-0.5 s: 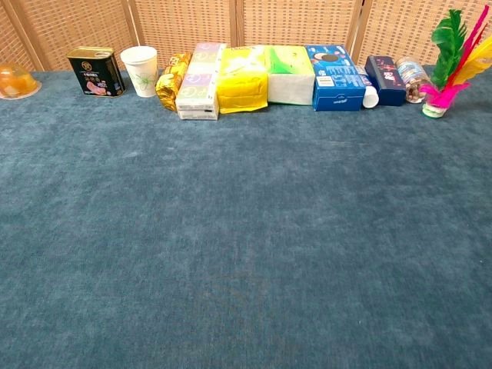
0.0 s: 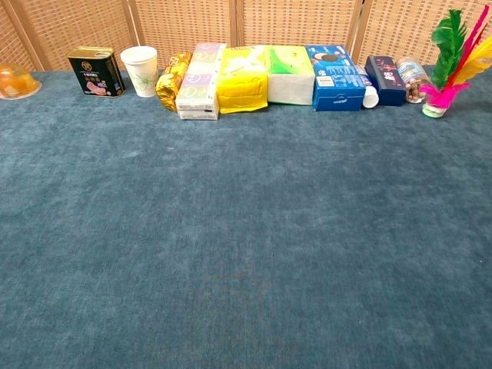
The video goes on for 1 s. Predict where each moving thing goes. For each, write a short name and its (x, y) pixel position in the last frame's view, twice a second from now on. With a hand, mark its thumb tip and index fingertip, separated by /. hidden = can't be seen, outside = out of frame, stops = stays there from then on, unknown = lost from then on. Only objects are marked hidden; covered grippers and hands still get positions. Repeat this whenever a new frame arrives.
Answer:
five-fingered robot hand: outside (490, 173)/(467, 83) (399, 250)/(327, 150)

